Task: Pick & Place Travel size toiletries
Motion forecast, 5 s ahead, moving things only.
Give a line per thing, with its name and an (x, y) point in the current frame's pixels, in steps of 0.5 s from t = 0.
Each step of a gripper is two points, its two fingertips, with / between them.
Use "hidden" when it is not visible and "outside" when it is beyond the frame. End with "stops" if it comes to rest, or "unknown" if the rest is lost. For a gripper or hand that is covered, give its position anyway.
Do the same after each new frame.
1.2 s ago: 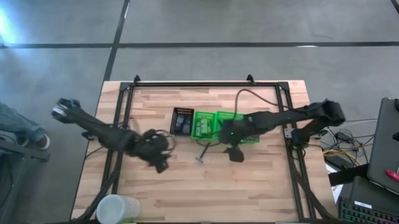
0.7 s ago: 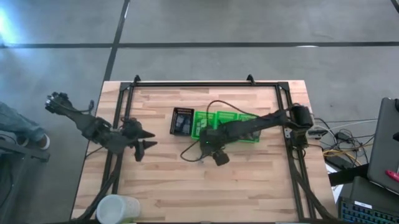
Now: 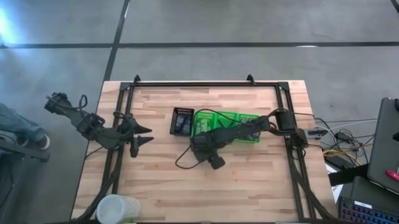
robot's left gripper: (152, 130)/(154, 137) (152, 130)/(153, 137) (152, 130)/(154, 138) (152, 130)/(154, 138) (148, 118)/(151, 123) (110, 96)/(116, 94) (96, 109)/(102, 104) (112, 110)/(117, 106) stops
robot's right gripper: (206, 159)/(203, 153) (209, 157)/(208, 156) (222, 129)/(223, 128) (226, 124)/(227, 124) (224, 126)/(229, 125) (223, 118)/(233, 116) (213, 117)/(223, 110) (208, 94)/(215, 88) (219, 95)/(219, 85) (272, 72)/(275, 66) (292, 73)/(299, 70)

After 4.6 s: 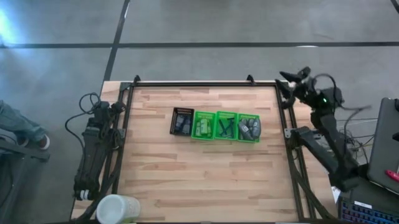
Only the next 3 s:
robot's right gripper: (276, 77)/(279, 71) (294, 74)/(300, 72) (293, 78)/(297, 78) (290, 79)/(292, 79) stops

